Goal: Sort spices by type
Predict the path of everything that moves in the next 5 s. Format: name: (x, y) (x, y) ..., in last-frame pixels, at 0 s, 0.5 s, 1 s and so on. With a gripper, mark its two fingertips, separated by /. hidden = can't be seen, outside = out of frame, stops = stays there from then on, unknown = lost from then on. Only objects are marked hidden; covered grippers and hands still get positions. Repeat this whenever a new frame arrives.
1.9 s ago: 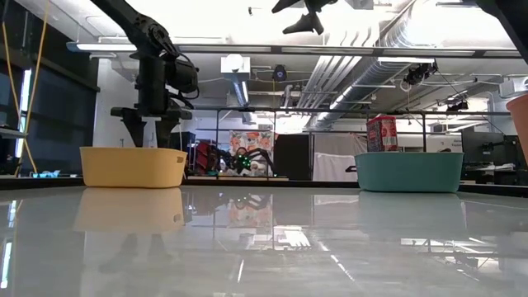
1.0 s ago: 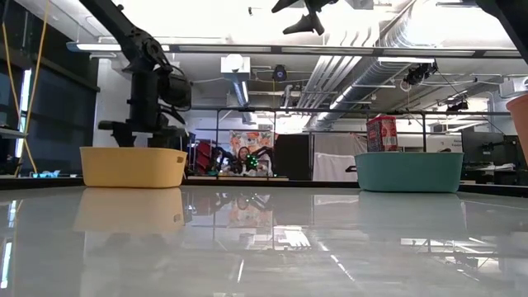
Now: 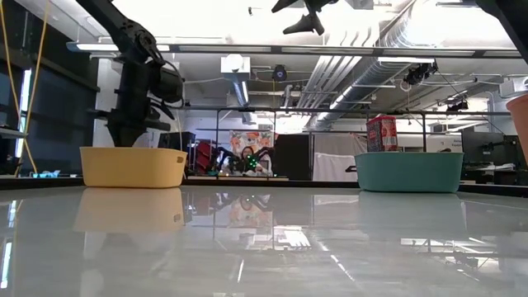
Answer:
robot's left gripper: (120, 159)/(120, 159) (120, 167)/(120, 167) (125, 164)/(125, 164) (134, 138)/(134, 138) (83, 67)/(83, 67) outside outside outside outside outside outside
robot's right gripper: (272, 12)/(282, 32) (272, 12)/(283, 32) (272, 12)/(283, 32) (272, 11)/(282, 32) (272, 11)/(282, 32) (281, 18)/(292, 42) outside/(281, 26) outside/(279, 24) stops

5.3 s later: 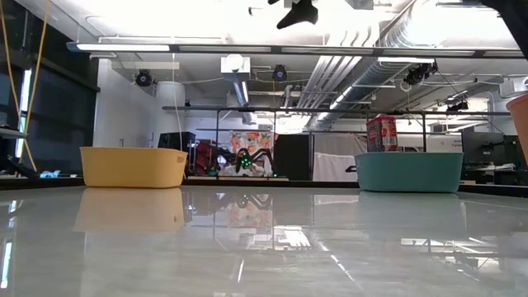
robot's left gripper: outside (156, 78)/(163, 73) (144, 104)/(151, 104) (124, 125)/(135, 123) (123, 146)/(133, 143) (119, 157)/(131, 154) (115, 160)/(135, 155) (119, 151)/(140, 145) (133, 133)/(137, 133) (137, 159)/(137, 159) (134, 153)/(134, 153)
robot's right gripper: (270, 3)/(278, 27) (274, 17)/(285, 37) (277, 23)/(291, 43) (280, 27)/(293, 45) (280, 27)/(293, 45) (280, 27)/(292, 44) stops

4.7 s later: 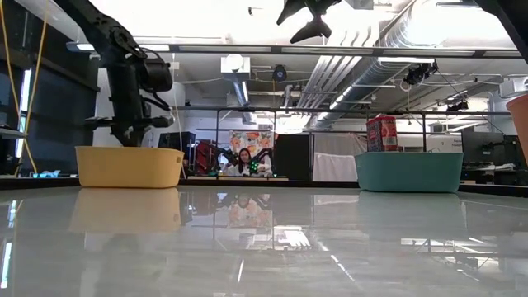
robot's left gripper: (135, 159)/(135, 159) (134, 147)/(134, 147) (140, 161)/(140, 161) (134, 165)/(134, 165) (134, 167)/(134, 167) (137, 154)/(137, 154) (195, 83)/(195, 83) (216, 59)/(216, 59) (219, 36)/(219, 36) (222, 32)/(225, 29) (224, 28)/(228, 24)
robot's right gripper: (277, 24)/(290, 42) (277, 24)/(290, 42) (277, 24)/(290, 42) (277, 24)/(290, 42) (277, 24)/(290, 42) (277, 24)/(290, 42) (314, 21)/(323, 44) (431, 85)/(456, 101) (526, 133)/outside outside outside

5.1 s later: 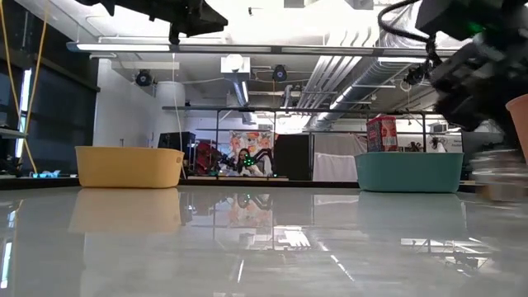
glass spice jar with barcode label: (499, 176) (380, 177) (370, 177) (370, 177) (367, 177) (326, 177) (286, 176) (245, 176) (190, 174) (171, 174) (170, 174)
robot's left gripper: (225, 28)/(228, 24) (219, 22)/(223, 18) (218, 22)/(222, 18) (219, 22)/(222, 17) (219, 22)/(223, 17) (220, 20)/(223, 15) outside outside outside outside (199, 16)/(200, 9)
robot's right gripper: outside (423, 124)/(428, 128) (370, 155)/(370, 155) (366, 151)/(366, 151) (369, 159)/(369, 159) (367, 167)/(367, 167) (308, 167)/(308, 167) (254, 164)/(254, 164) (198, 159)/(198, 159) (182, 124)/(182, 124) (274, 122)/(274, 122)

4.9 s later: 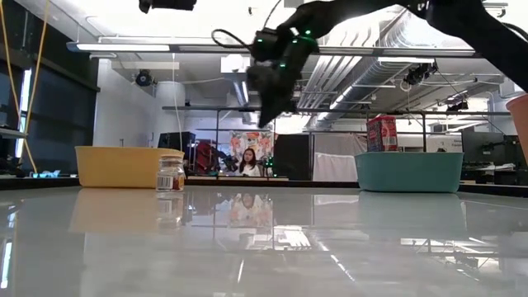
glass spice jar with barcode label: (170, 174) (170, 174) (170, 174) (170, 174) (167, 173) (158, 158) (154, 111) (121, 139) (105, 151) hidden hidden
robot's left gripper: (194, 9)/(196, 4) (200, 73)/(200, 58) (174, 141)/(177, 137) (168, 163)/(170, 162) (168, 178)/(170, 179) (157, 159)/(157, 158) (144, 114)/(151, 115) (107, 143)/(118, 146) (99, 151)/(110, 153) (93, 151)/(111, 155) (111, 143)/(128, 146)
robot's right gripper: (254, 128)/(254, 128) (308, 89)/(308, 89) (334, 62)/(334, 62) (334, 62)/(334, 62) (334, 62)/(334, 62) (333, 62)/(333, 62) (331, 60)/(331, 60) (328, 61)/(328, 61) (324, 65)/(324, 65) stops

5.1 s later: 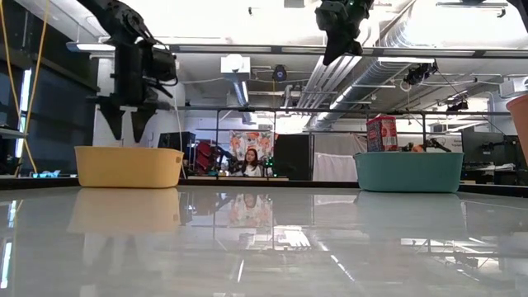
robot's left gripper: (118, 140)/(134, 143) (114, 157)/(130, 161) (109, 167)/(125, 172) (113, 171)/(124, 174) (119, 170)/(120, 170) (118, 160)/(125, 162) (107, 157)/(125, 162) (100, 165)/(121, 170) (127, 159)/(147, 161) (121, 167)/(142, 169) (120, 170)/(141, 171)

